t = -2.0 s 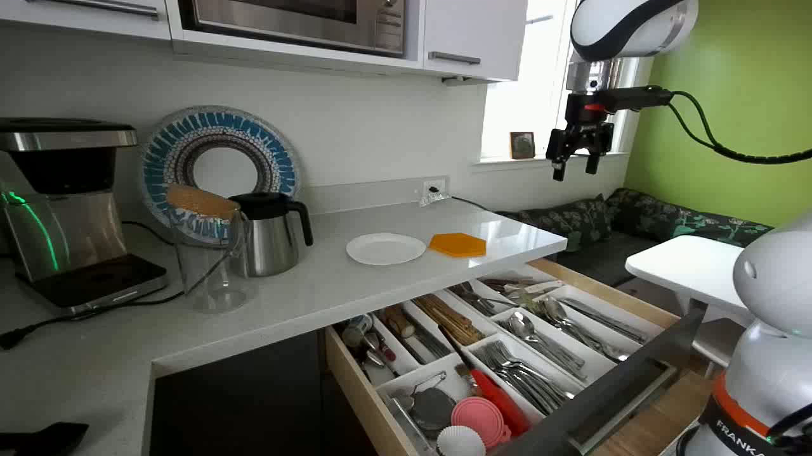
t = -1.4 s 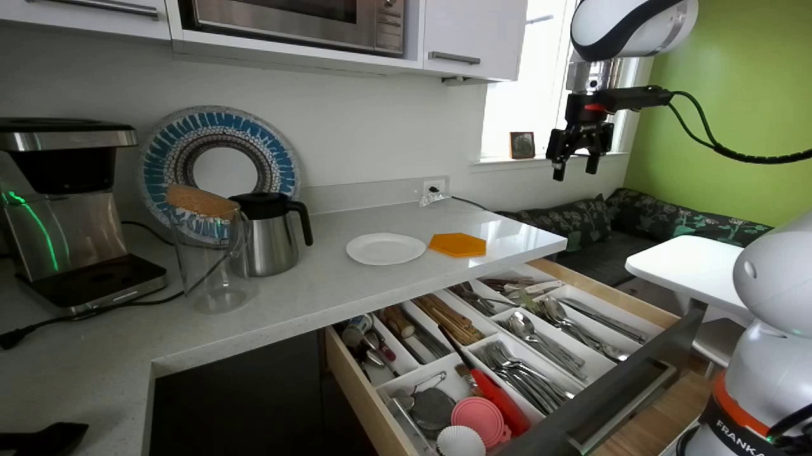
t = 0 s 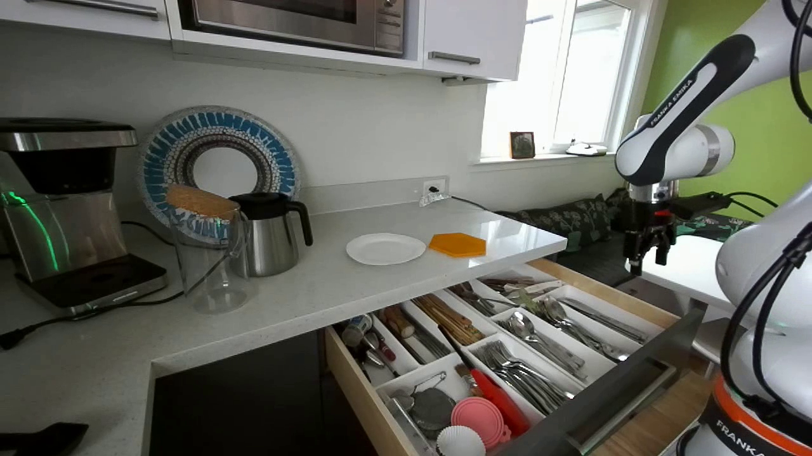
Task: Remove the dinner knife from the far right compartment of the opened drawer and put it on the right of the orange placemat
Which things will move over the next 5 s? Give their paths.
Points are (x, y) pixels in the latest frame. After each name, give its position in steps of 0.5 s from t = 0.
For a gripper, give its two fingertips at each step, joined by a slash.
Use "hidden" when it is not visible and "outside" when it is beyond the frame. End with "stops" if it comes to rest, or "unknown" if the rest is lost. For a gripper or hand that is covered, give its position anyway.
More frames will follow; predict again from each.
gripper: (659, 263)/(637, 274) (655, 270)/(634, 281) (645, 285)/(628, 297) (628, 305)/(615, 314) (622, 306)/(609, 314) (617, 311)/(607, 318) (614, 315)/(608, 319) (611, 315)/(605, 320) (609, 319)/(604, 323) stops

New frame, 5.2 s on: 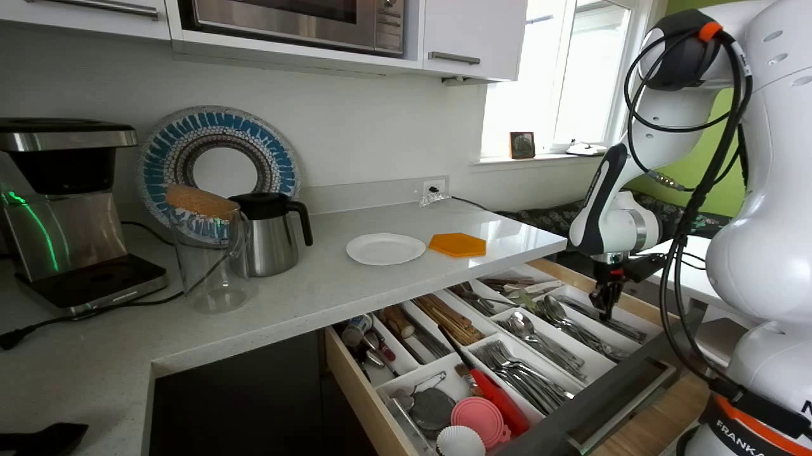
silver dinner knife: (601, 318) (601, 308) (601, 298) (604, 287) (600, 269) (580, 247) (549, 230) (529, 220) (516, 222) (505, 226) (503, 230)
gripper: (606, 318)/(604, 319) (606, 308)/(604, 310) (607, 299)/(605, 301) (612, 288)/(612, 290) (614, 269)/(615, 271) (584, 243)/(585, 245) (540, 223)/(539, 224) (538, 223)/(536, 224) (518, 220)/(516, 222) (512, 229)/(509, 231) (509, 232)/(506, 233)

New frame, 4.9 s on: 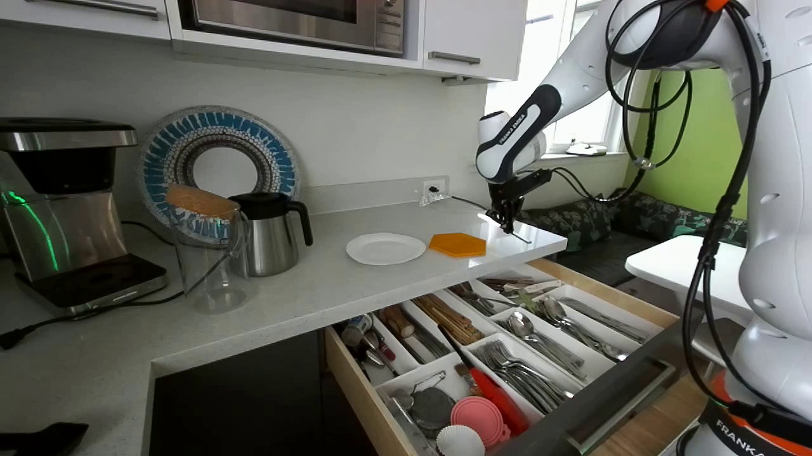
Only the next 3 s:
gripper: (510, 230)/(508, 232) (505, 235)/(503, 237) (502, 236)/(499, 238) (501, 239)/(498, 240) (499, 240)/(497, 242) (504, 236)/(494, 242) (514, 215)/(495, 226)

